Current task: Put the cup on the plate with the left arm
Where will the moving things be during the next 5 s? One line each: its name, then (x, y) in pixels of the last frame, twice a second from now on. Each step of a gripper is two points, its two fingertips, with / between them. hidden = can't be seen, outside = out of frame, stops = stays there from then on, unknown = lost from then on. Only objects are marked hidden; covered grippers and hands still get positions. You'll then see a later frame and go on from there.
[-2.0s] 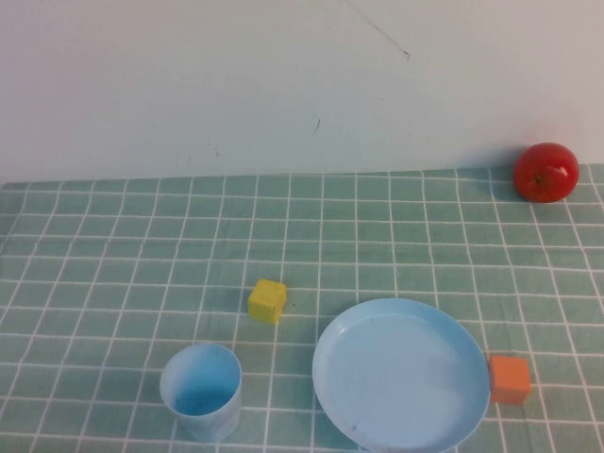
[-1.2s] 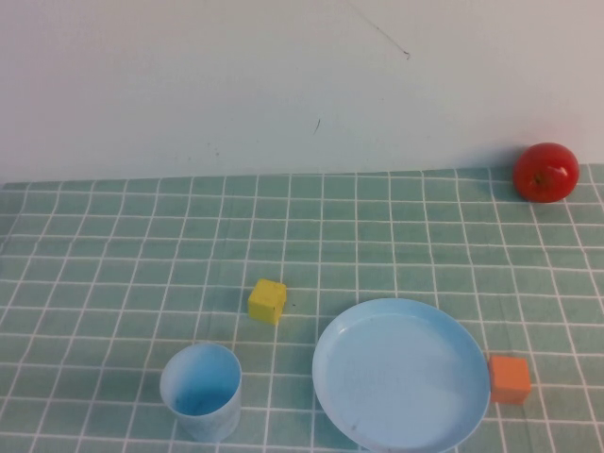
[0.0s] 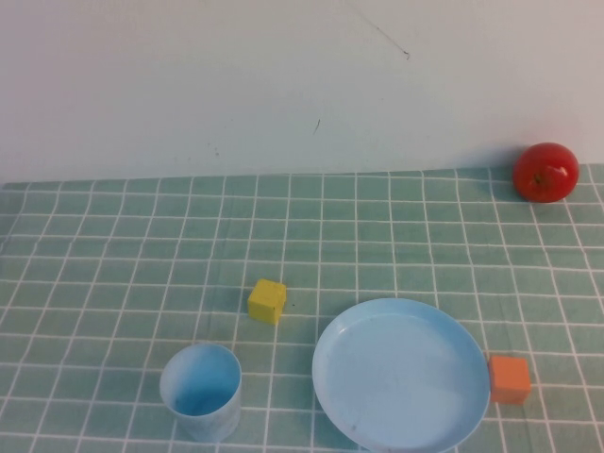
light blue cup: (201, 393) (201, 393) (201, 393) (201, 393) (201, 393) (203, 392) (211, 386) (310, 342) (386, 320) (393, 328) (392, 334)
robot's left gripper: outside (60, 306)/(60, 306) (140, 285)/(140, 285) (139, 278)/(139, 278) (174, 302)/(174, 302) (146, 323)/(193, 339) (176, 375)/(194, 380) (256, 327)/(257, 327) (355, 309)/(356, 309) (367, 323)/(368, 324) (353, 300)/(392, 316)

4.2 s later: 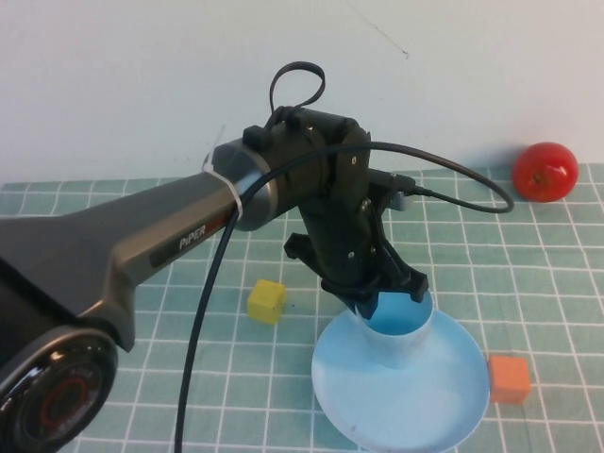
light blue cup: (394, 325) (393, 330) (392, 336) stops
robot's left gripper: (366, 310)/(367, 310) (361, 323)/(379, 330) (334, 244)/(373, 263) (319, 65)/(323, 67) outside outside outside outside outside outside outside

